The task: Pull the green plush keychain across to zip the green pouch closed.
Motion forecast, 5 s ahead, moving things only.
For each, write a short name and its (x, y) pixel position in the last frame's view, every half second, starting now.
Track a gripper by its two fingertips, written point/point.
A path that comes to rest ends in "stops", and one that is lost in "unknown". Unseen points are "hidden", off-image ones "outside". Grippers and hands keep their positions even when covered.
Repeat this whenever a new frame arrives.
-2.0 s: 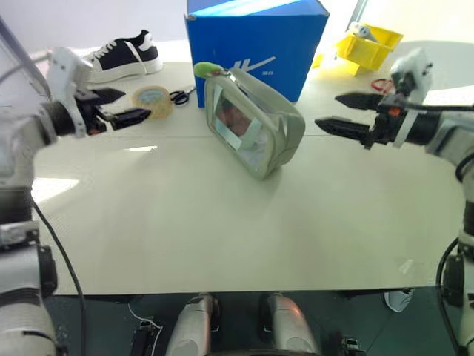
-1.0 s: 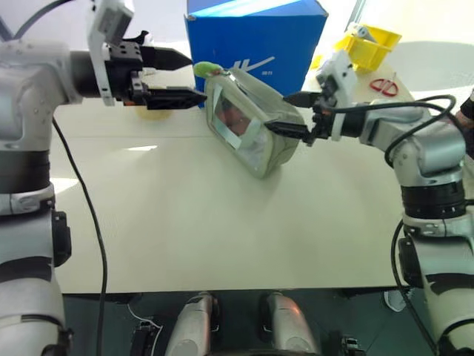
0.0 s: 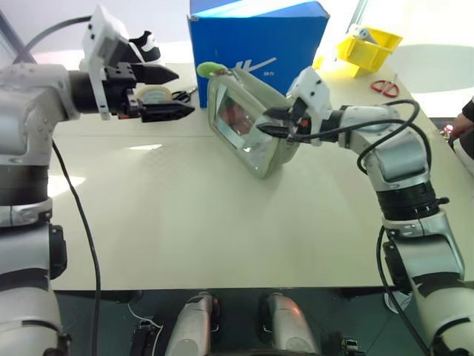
green pouch with clear window: (255, 122) (254, 122) (256, 126) (273, 125) (277, 126) (271, 126) (224, 130) (232, 141) (230, 151) (238, 151) (238, 151)
green plush keychain: (211, 70) (210, 71) (207, 85) (224, 99) (226, 99) (218, 102) (170, 116) (172, 116) (170, 136) (177, 131) (177, 131)
left gripper: (179, 76)/(196, 109) (187, 79)/(201, 112) (187, 76)/(201, 110) (187, 77)/(201, 111) (186, 76)/(200, 111) (183, 78)/(198, 112) (159, 72)/(179, 105) (159, 75)/(179, 108) (160, 80)/(179, 113) (143, 88)/(163, 117) (153, 105)/(171, 134)
right gripper: (262, 113)/(256, 126) (267, 111)/(250, 134) (291, 116)/(286, 124) (311, 104)/(298, 139) (264, 93)/(258, 123) (263, 104)/(258, 112) (220, 113)/(214, 122) (224, 116)/(218, 125) (221, 133)/(216, 143) (282, 109)/(270, 141) (288, 126)/(279, 145)

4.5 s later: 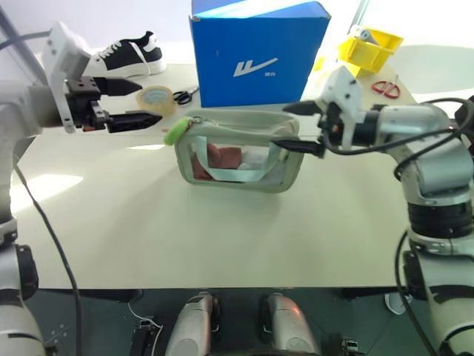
green plush keychain: (177, 131) (177, 131) (176, 131) (186, 127) (201, 120) (218, 121) (219, 121) (221, 122) (222, 121) (225, 122) (258, 134)
left gripper: (143, 88)/(163, 117) (153, 105)/(171, 134) (164, 122)/(179, 151) (179, 123)/(190, 142) (195, 119)/(200, 131) (194, 108)/(205, 134) (178, 116)/(188, 136) (182, 131)/(187, 136) (180, 131)/(185, 136) (183, 131)/(188, 136) (184, 132)/(189, 137)
right gripper: (282, 109)/(270, 141) (288, 126)/(279, 145) (295, 142)/(289, 150) (293, 142)/(287, 150) (292, 141)/(286, 149) (292, 141)/(286, 149) (292, 141)/(285, 149) (291, 141)/(284, 148) (285, 82)/(273, 125) (220, 97)/(211, 139) (253, 117)/(246, 145)

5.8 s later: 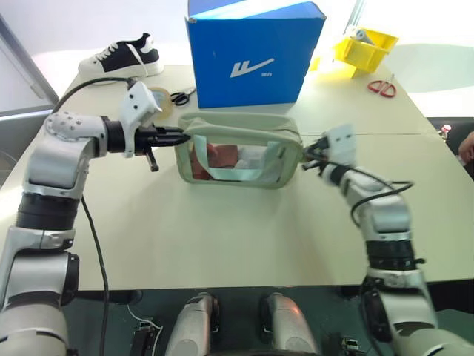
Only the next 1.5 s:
green plush keychain: (312, 154) (300, 168) (298, 173) (297, 177)
left gripper: (186, 132)/(191, 137) (181, 129)/(190, 141) (176, 124)/(189, 147) (173, 122)/(189, 150)
right gripper: (305, 150)/(303, 154) (299, 147)/(292, 160) (302, 135)/(290, 157) (304, 128)/(289, 156)

